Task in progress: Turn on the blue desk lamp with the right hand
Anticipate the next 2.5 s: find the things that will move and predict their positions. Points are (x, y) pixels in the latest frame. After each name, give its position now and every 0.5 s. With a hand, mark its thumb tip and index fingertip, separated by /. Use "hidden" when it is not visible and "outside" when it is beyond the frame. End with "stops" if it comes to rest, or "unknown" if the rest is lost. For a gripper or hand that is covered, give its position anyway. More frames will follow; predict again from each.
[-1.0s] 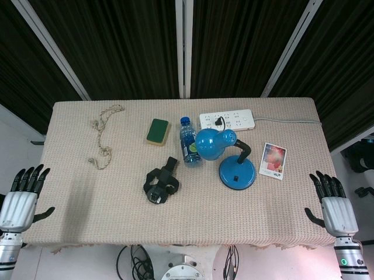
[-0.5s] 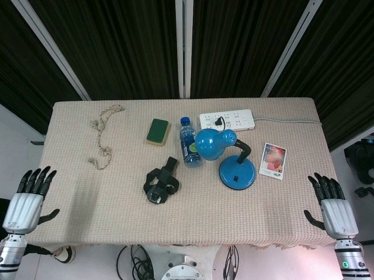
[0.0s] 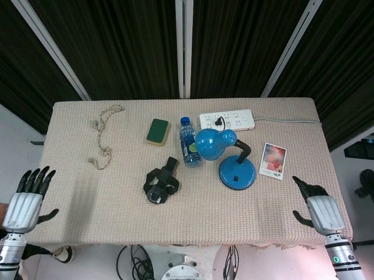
right robot hand: (295, 212)/(294, 177) (277, 209)/(272, 177) (255, 207)/(245, 178) (248, 207)/(236, 179) stops

